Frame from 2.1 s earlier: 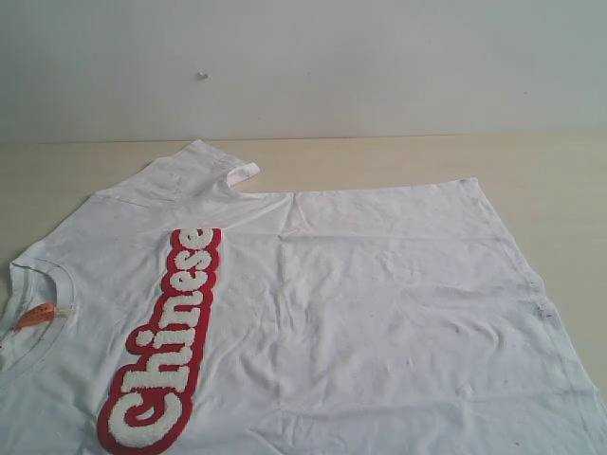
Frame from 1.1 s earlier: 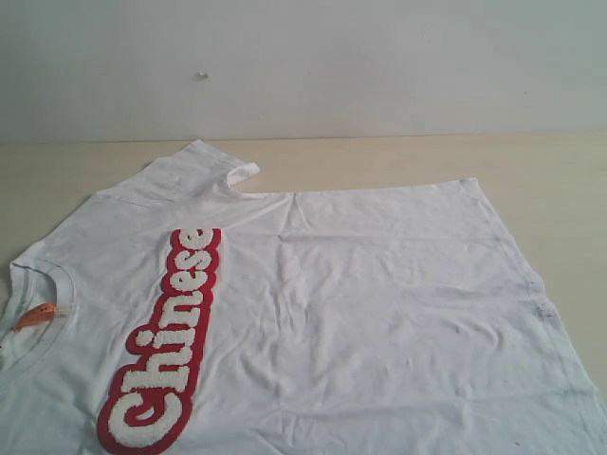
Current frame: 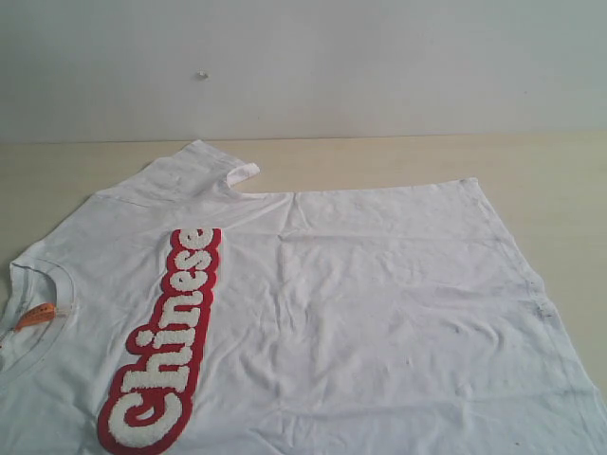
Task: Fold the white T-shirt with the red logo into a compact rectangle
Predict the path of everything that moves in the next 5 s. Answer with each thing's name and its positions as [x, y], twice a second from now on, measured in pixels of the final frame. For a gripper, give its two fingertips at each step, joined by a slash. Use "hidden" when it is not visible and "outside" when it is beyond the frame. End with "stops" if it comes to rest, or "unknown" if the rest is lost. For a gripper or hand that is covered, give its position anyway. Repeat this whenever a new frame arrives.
robot's left gripper: outside outside outside [3, 164]/[3, 164] outside [4, 249]/outside [22, 250]/outside [23, 278]/outside [57, 272]/[30, 333] [55, 297]/[23, 355] [38, 320]/[33, 327]
robot's right gripper: outside outside outside [543, 219]/[543, 219] [507, 291]/[507, 290] [499, 331]/[484, 259] [490, 316]/[472, 238] [497, 341]/[473, 266] [498, 354]/[473, 281] [499, 354]/[472, 281] [503, 366]/[471, 294]

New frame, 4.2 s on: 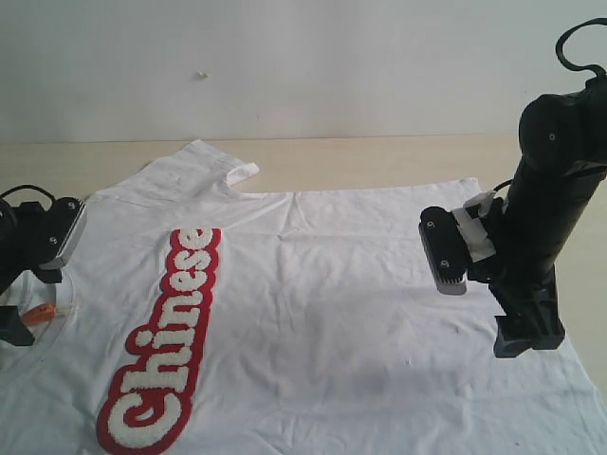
white T-shirt with red logo: [289, 322] [289, 322] [289, 322] [289, 323] [288, 323] [288, 323] [288, 323] [288, 324] [287, 324] [274, 314] [270, 275]
robot's left gripper: [59, 283]/[30, 343] [54, 298]/[23, 354] [42, 315]/[37, 323] [61, 273]/[25, 348] [45, 283]/outside [54, 300]/[18, 375] [54, 300]/[18, 375] [54, 301]/[19, 375] [48, 329]/[47, 333] [34, 241]/[33, 245] [24, 242]/[23, 246]
robot's right gripper: [498, 354]/[473, 281] [501, 354]/[471, 281] [507, 377]/[474, 306] [506, 376]/[473, 305] [497, 375]/[469, 304] [494, 370]/[468, 299] [531, 343]/[513, 294] [524, 344]/[514, 315] [519, 330]/[518, 328] [510, 259]/[510, 257] [542, 201]/[542, 199]

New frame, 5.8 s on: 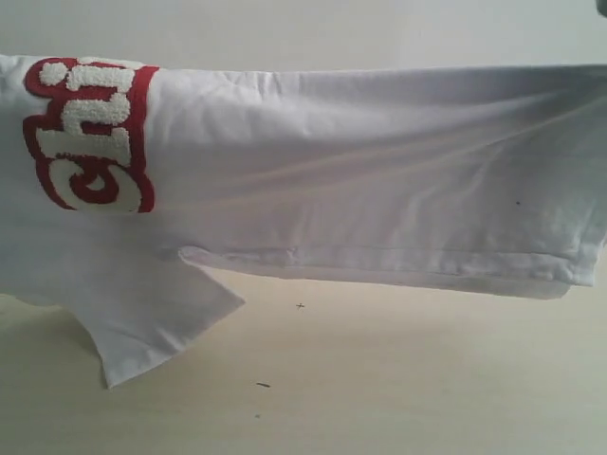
white T-shirt with red logo: [275, 185] [275, 140] [267, 170] [292, 264] [293, 325] [280, 350] [275, 351] stops
robot's left gripper: outside outside outside outside outside outside [15, 247]/[28, 274] outside/[23, 298] outside outside outside
robot's right gripper: outside outside outside outside outside [574, 284]/[574, 281] [524, 271]/[528, 260] [505, 270]/[523, 227] [542, 298]/[555, 251] [476, 342]/[498, 308] [461, 359]/[484, 329]

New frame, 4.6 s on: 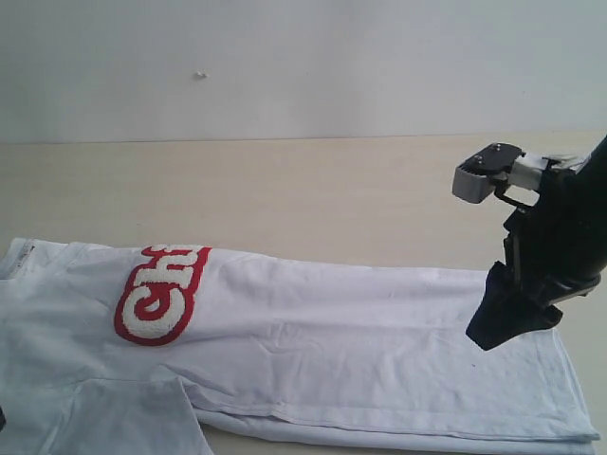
white T-shirt with red logo: [273, 353] [273, 353] [273, 353] [274, 352] [279, 350] [288, 347] [296, 344] stops
robot's left gripper: outside outside outside outside outside [101, 439]/[104, 434] [109, 293]/[109, 288] [99, 315]/[104, 284] [102, 303]/[108, 266] [89, 270]/[96, 235] [82, 250]/[92, 222]
robot's right gripper: [471, 345]/[493, 312] [461, 360]/[484, 330] [459, 358]/[481, 330] [458, 358]/[480, 328] [459, 359]/[480, 329] [458, 359]/[480, 329] [460, 363]/[481, 333] [463, 370]/[483, 340] [465, 374]/[484, 343] [465, 374]/[484, 343] [468, 369]/[482, 348]

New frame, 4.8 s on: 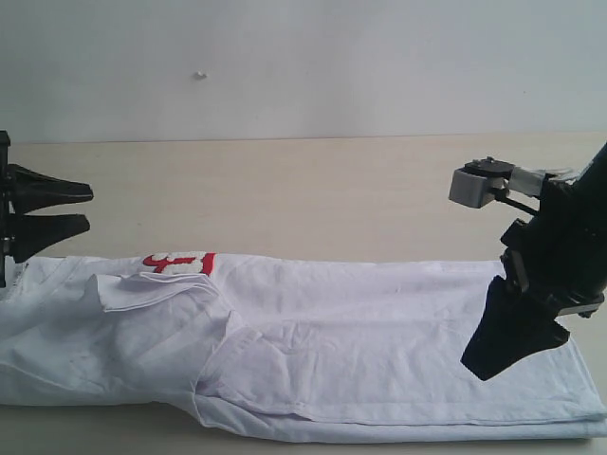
white T-shirt with red logo: [296, 344] [296, 344] [296, 344] [296, 343] [296, 342] [296, 342] [296, 342] [284, 335] [273, 328] [285, 309] [345, 323]
robot's left gripper: [92, 226]/[98, 193] [91, 289]/[101, 270] [138, 357]/[139, 356] [140, 254]/[140, 254] outside/[31, 232] outside/[0, 305] [7, 362]/[51, 328] [36, 359]/[46, 351] [14, 288]/[19, 284] [103, 176]/[107, 170] [334, 214]/[341, 209]
robot's right gripper: [465, 374]/[484, 344] [475, 358]/[476, 358] [470, 356]/[471, 356] [471, 357]/[471, 357] [470, 357]/[470, 356] [461, 352]/[461, 352] [460, 352]/[460, 351] [459, 351]/[459, 351] [459, 351]/[459, 351] [450, 346]/[450, 346] [458, 331]/[458, 331]

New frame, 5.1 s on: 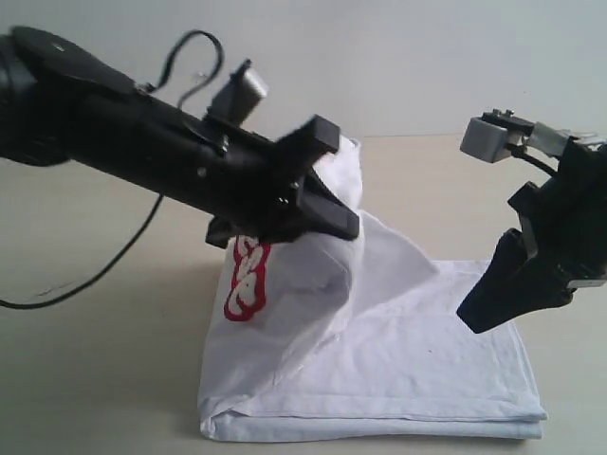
white T-shirt with red logo: [358, 328] [370, 341] [377, 349] [377, 350] [370, 352] [352, 350] [307, 344] [294, 342] [288, 340] [283, 321] [281, 314]
robot's left gripper: [357, 238]/[365, 233] [433, 304]/[484, 269] [387, 288]/[429, 265] [320, 374]/[349, 375] [306, 416]/[338, 415] [240, 395]/[269, 384] [189, 360]/[215, 343] [180, 346]/[204, 325] [179, 346]/[204, 326] [177, 345]/[201, 324] [161, 253]/[175, 239]
robot's right gripper: [461, 323]/[462, 323] [463, 312]/[463, 312] [488, 319]/[489, 319] [456, 348]/[456, 348] [465, 333]/[466, 333] [463, 329]/[464, 329] [460, 298]/[460, 298] [410, 331]/[410, 331] [393, 368]/[393, 368] [362, 265]/[363, 265] [364, 251]/[365, 251]

